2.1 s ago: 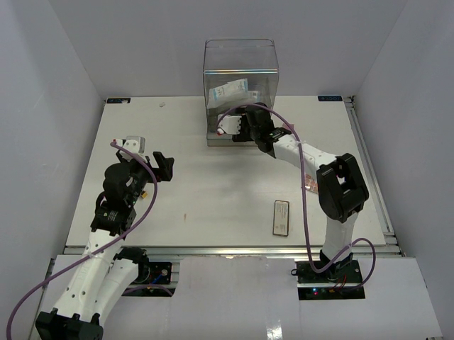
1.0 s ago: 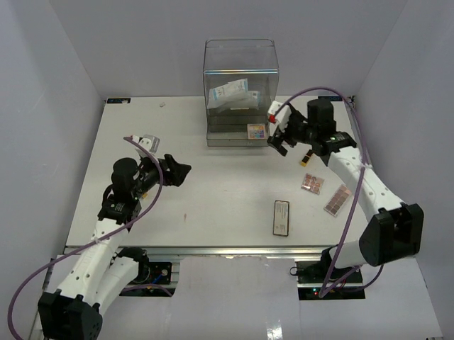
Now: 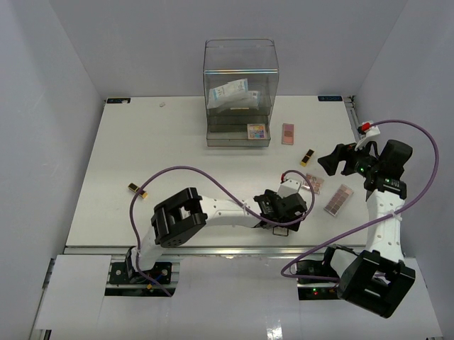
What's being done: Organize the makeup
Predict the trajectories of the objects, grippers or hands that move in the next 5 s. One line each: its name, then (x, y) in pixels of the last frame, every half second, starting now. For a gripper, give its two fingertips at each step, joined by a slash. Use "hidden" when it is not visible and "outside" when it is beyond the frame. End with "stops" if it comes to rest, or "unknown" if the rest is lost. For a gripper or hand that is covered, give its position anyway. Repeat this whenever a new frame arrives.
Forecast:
black-edged palette with white label: (281, 218) (281, 218) (279, 218) (260, 206) (238, 150) (228, 123) (232, 127) stops
robot's left gripper: (272, 212)/(294, 220) (271, 213)/(290, 220) (273, 213)/(288, 218) (247, 206)/(261, 210) (230, 149)/(242, 141) (226, 128)/(230, 115) (225, 133)/(230, 113) (227, 127)/(234, 107) (193, 129)/(210, 129) (175, 139)/(196, 145) (174, 140)/(196, 146)
robot's right gripper: (319, 158)/(338, 154) (319, 158)/(337, 154) (318, 160)/(336, 155) (318, 160)/(336, 155) (318, 160)/(336, 155) (318, 160)/(336, 156) (317, 160)/(335, 156) (311, 170)/(326, 161) (303, 185)/(319, 175) (301, 186)/(311, 171) (304, 193)/(312, 177)

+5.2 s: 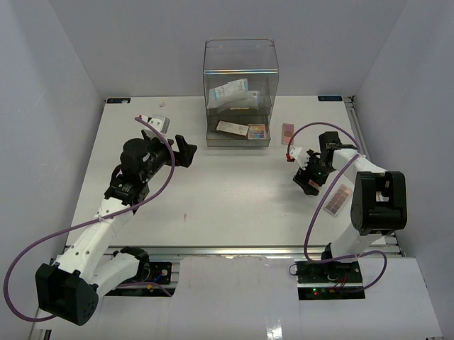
square copper eyeshadow palette: (312, 183) (314, 181) (314, 180) (314, 179) (311, 179) (299, 172) (264, 136) (235, 122) hidden hidden hidden
robot's right gripper: (306, 193)/(314, 177) (308, 188)/(316, 172) (308, 187)/(316, 170) (313, 185)/(321, 169) (311, 183)/(317, 171) (303, 186)/(308, 173) (258, 138)/(264, 122) (236, 130)/(241, 114) (227, 131)/(229, 115) (226, 131)/(229, 113) (233, 133)/(240, 113)

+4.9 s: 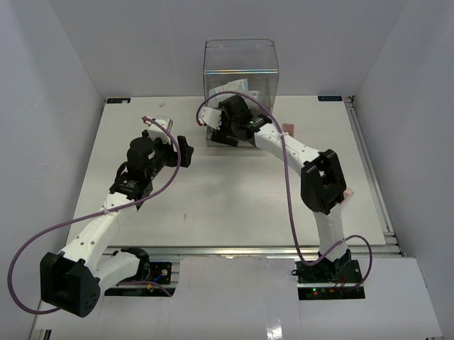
long nude eyeshadow palette: (338, 200) (338, 200) (338, 200) (338, 200) (338, 200) (338, 200) (339, 200) (340, 200) (327, 191) (296, 163) hidden
robot's left gripper: (170, 143)/(193, 148) (173, 143)/(194, 148) (176, 146)/(197, 151) (179, 151)/(200, 156) (181, 151)/(201, 157) (182, 151)/(202, 156) (182, 150)/(202, 156) (182, 150)/(202, 156) (181, 147)/(201, 154) (180, 146)/(200, 153) (177, 144)/(198, 151)
robot's right gripper: (229, 136)/(234, 115) (307, 151)/(326, 140) (336, 198)/(353, 187) (335, 197)/(349, 185) (332, 185)/(352, 184) (334, 193)/(355, 202) (333, 192)/(353, 203) (337, 194)/(350, 200) (325, 187)/(337, 191) (292, 164)/(303, 159) (247, 121)/(253, 109)

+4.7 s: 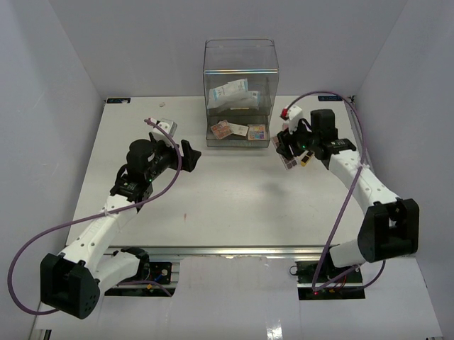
long nude eyeshadow palette: (284, 152) hidden hidden hidden (248, 133) (248, 133) (248, 133) (248, 133) (248, 133) (248, 133) hidden
small pink blush palette: (288, 134) (288, 134) (288, 134) (288, 134) (288, 134) (288, 134) (288, 134) (289, 135) (293, 138) (297, 140) hidden
robot's right gripper: (277, 150)/(287, 141) (233, 119)/(237, 105) (237, 128)/(239, 115) (239, 132)/(242, 111) (268, 113)/(285, 98) (281, 125)/(299, 125) (283, 127)/(301, 129) (283, 132)/(299, 133) (286, 138)/(297, 138) (280, 131)/(290, 124) (242, 135)/(244, 123)

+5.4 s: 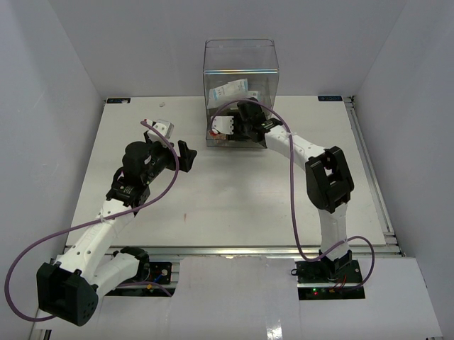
square copper eyeshadow palette: (219, 133) (219, 133) (219, 133) (219, 133) (219, 133) hidden hidden hidden hidden (221, 117) (221, 117)
clear organizer drawer: (238, 132) (238, 132) (238, 132) (238, 132) (238, 130) (238, 123) (238, 116) stops
robot's left gripper: (175, 144)/(196, 151) (175, 144)/(196, 151) (175, 144)/(196, 151) (208, 159)/(213, 163) (242, 164)/(243, 166) (236, 142)/(239, 152) (231, 121)/(239, 140) (230, 129)/(243, 144) (226, 136)/(236, 137) (229, 148)/(233, 141) (231, 132)/(233, 125)
robot's right gripper: (241, 130)/(241, 119) (240, 133)/(241, 112) (240, 122)/(245, 105) (280, 150)/(281, 149) (285, 162)/(287, 158) (289, 161)/(290, 158) (292, 160)/(294, 156) stops

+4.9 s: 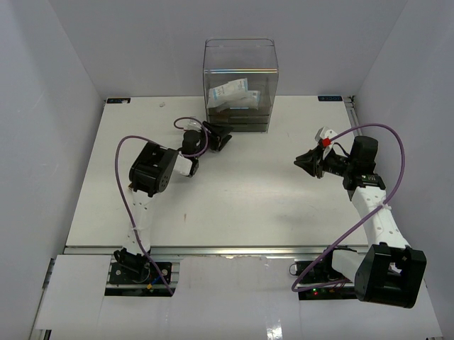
clear organizer drawer: (238, 120) (238, 120) (238, 120) (238, 122) (237, 132) (237, 137) stops
robot's left gripper: (231, 136)/(233, 128) (231, 133)/(232, 126) (233, 127)/(233, 125) (233, 126)/(233, 126) (231, 140)/(231, 140) (233, 152)/(233, 147) (228, 164)/(231, 151) (205, 149)/(215, 142) (160, 142)/(184, 142) (150, 155)/(174, 156) (150, 156)/(175, 157)
robot's right gripper: (294, 161)/(296, 158) (294, 161)/(296, 158) (295, 161)/(296, 158) (295, 161)/(297, 158) (296, 161)/(297, 158) (295, 163)/(299, 156) (295, 164)/(304, 153) (302, 158)/(318, 152) (306, 150)/(326, 152) (295, 152)/(314, 155) (302, 155)/(306, 156)

